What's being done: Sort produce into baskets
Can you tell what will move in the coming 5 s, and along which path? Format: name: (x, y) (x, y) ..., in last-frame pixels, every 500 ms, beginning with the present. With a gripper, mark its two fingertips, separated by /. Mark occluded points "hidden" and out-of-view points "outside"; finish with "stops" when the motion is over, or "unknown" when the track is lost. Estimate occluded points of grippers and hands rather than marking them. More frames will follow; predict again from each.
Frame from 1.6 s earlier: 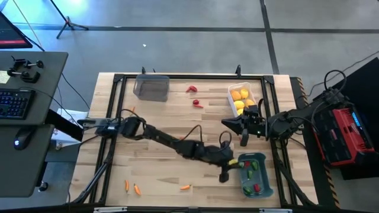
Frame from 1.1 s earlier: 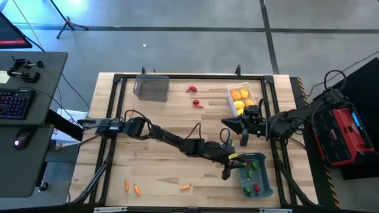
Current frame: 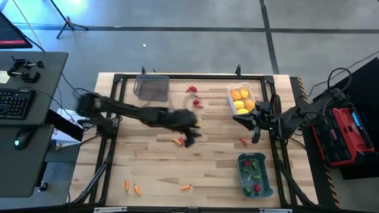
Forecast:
robot's left gripper: (200, 129)/(202, 136) (181, 121)/(183, 126) (169, 117)/(171, 124) (163, 111)/(165, 118) stops
robot's right gripper: (233, 116)/(233, 116) (211, 110)/(211, 110) (193, 103)/(195, 103) (191, 102)/(196, 103) (195, 98)/(200, 100) (196, 100)/(200, 102) (203, 108)/(208, 109) (206, 119)/(211, 118) (213, 119)/(218, 120) stops

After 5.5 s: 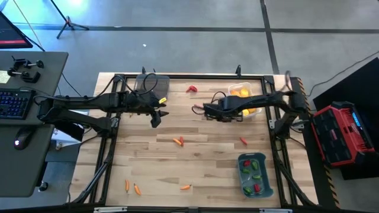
red bell pepper: (194, 89) (194, 89) (194, 89) (194, 89) (194, 89) (194, 89) (194, 89) (194, 89) (194, 89) (191, 112) (188, 133)
red chili pepper: (198, 106) (198, 106) (198, 106) (198, 106) (198, 106) (198, 106) (198, 106) (198, 106) (198, 106) (205, 120) (215, 134)
robot's left gripper: (166, 106)/(168, 113) (170, 102)/(174, 107) (175, 109)/(177, 111) (176, 114)/(178, 116) (176, 115)/(177, 119) (174, 109)/(174, 113) (181, 92)/(185, 95) (190, 81)/(194, 84) (195, 82)/(195, 82) (194, 87)/(194, 87) (183, 73)/(183, 73)
robot's right gripper: (222, 119)/(223, 119) (239, 140)/(241, 139) (258, 173)/(259, 172) (255, 177)/(256, 176) (249, 177)/(257, 173) (231, 151)/(240, 152) (211, 110)/(218, 110) (213, 92)/(219, 93) (203, 85)/(209, 88) (193, 88)/(197, 90) (198, 83)/(202, 85)

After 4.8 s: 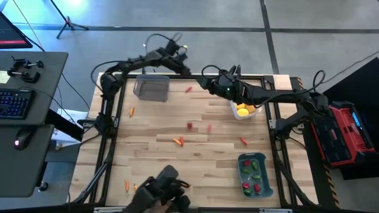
red bell pepper: (189, 125) (187, 143) hidden hidden hidden (186, 141) (227, 156) (249, 173) hidden hidden (258, 172)
red chili pepper: (210, 128) (223, 143) stops
robot's left gripper: (191, 75)/(191, 75) (173, 82)/(173, 82) (158, 96)/(158, 96) (158, 101)/(158, 101) (158, 101)/(158, 101) (158, 101)/(158, 101) (158, 102)/(158, 102) (160, 103)/(160, 103) (160, 102)/(160, 102) (160, 106)/(160, 106) (159, 110)/(159, 110)
robot's right gripper: (198, 80)/(202, 83) (198, 117)/(202, 116) (185, 146)/(187, 141) (188, 145)/(185, 139) (190, 148)/(187, 142) (191, 145)/(190, 144) (228, 163)/(228, 161) (250, 174)/(251, 172) (257, 174)/(261, 170) (243, 168)/(251, 164) (206, 133)/(210, 131)

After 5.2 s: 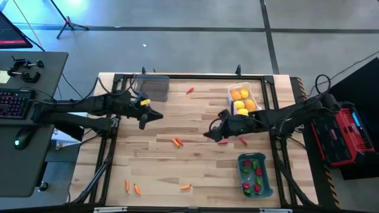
robot's left gripper: (163, 117)/(163, 117) (169, 120)/(169, 122) (171, 119)/(172, 120) (161, 107)/(159, 109) (135, 94)/(131, 97) (154, 103)/(151, 106) (155, 103)/(153, 105) (144, 98)/(141, 101) (137, 97)/(134, 100) stops
robot's right gripper: (204, 134)/(209, 132) (224, 151)/(225, 141) (222, 146)/(221, 139) (219, 145)/(219, 142) (199, 129)/(199, 127) (220, 151)/(220, 142) (223, 147)/(223, 143) (188, 129)/(188, 128) (155, 96)/(155, 96) (154, 89)/(158, 87) (169, 89)/(175, 82)

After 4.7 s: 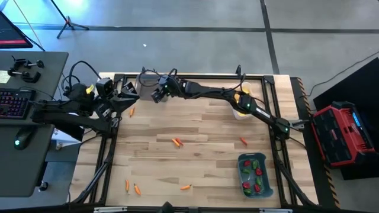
red chili pepper: (243, 141) hidden hidden hidden hidden hidden hidden hidden (163, 91) stops
robot's left gripper: (139, 97)/(136, 100) (139, 98)/(136, 100) (141, 99)/(138, 101) (157, 105)/(155, 107) (169, 120)/(169, 122) (160, 127)/(161, 129) (159, 141)/(160, 143) (155, 143)/(156, 145) stops
robot's right gripper: (155, 89)/(161, 85) (186, 103)/(191, 96) (233, 133)/(241, 128) (242, 142)/(248, 137) (241, 143)/(246, 137) (234, 139)/(235, 138) (182, 107)/(182, 107) (155, 85)/(156, 84) (164, 79)/(172, 77) (187, 84)/(194, 86) (192, 89)/(198, 91)

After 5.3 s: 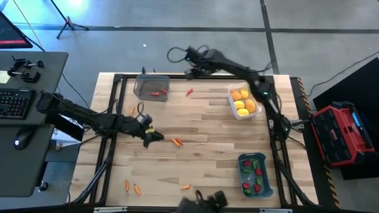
red chili pepper: (155, 93) hidden hidden (163, 95) hidden (172, 91) (172, 91) (170, 91) (169, 91) (165, 92) (165, 95)
red chili pepper: (163, 91) hidden hidden hidden hidden (173, 89) (173, 89) (172, 89) (171, 90) (166, 91) (167, 93)
robot's left gripper: (164, 137)/(164, 139) (181, 113)/(181, 113) (189, 94)/(189, 94) (186, 94)/(186, 94) (187, 90)/(187, 90) (190, 87)/(190, 87) (190, 90)/(190, 90) (188, 93)/(188, 93) (185, 99)/(185, 99) (179, 104)/(179, 104) (183, 118)/(183, 118)
robot's right gripper: (197, 78)/(203, 76) (223, 86)/(225, 86) (224, 94)/(224, 94) (217, 97)/(217, 97) (215, 96)/(215, 96) (214, 96)/(214, 96) (214, 96)/(214, 96) (213, 100)/(213, 100) stops

